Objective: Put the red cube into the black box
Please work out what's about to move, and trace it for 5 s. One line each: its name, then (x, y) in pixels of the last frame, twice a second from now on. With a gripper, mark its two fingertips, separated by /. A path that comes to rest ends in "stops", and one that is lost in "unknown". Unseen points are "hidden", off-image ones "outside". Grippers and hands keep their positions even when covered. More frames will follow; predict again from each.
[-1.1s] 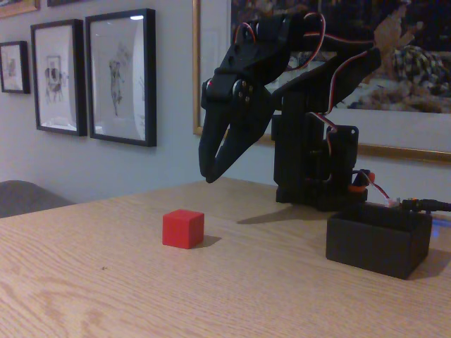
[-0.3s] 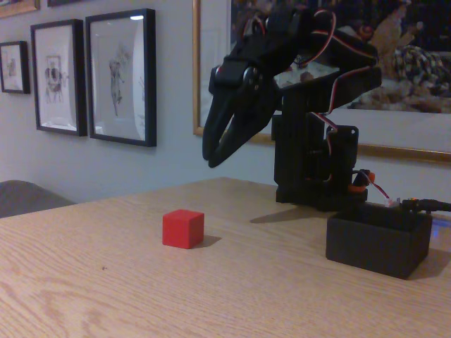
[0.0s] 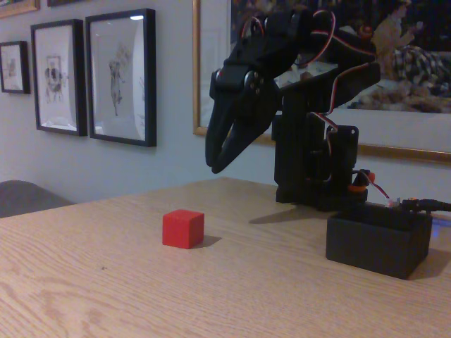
red cube: (183, 229) (183, 229) (183, 229) (183, 229) (183, 229) (183, 229) (192, 214) (299, 126) (388, 155) (380, 200) (384, 236)
black robot gripper: (209, 166)/(215, 173) (209, 167)/(215, 174) (209, 169)/(216, 176) (187, 169)/(208, 180) (169, 200)/(197, 202) (166, 229)/(195, 222) (180, 226)/(200, 216) (298, 138)/(300, 136) (396, 171)/(378, 164) (385, 210)/(367, 201) (367, 204)/(346, 200)

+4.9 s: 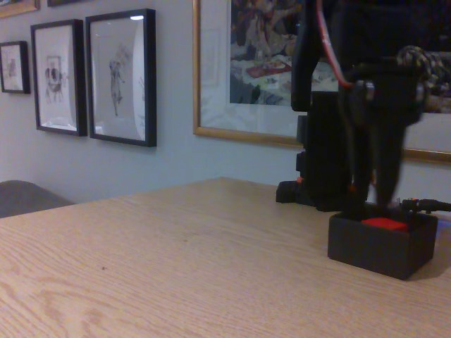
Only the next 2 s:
black robot gripper: (383, 209)/(359, 204) (303, 186)/(292, 185) (223, 162)/(225, 166) (223, 169)/(225, 173) (221, 168)/(223, 172)

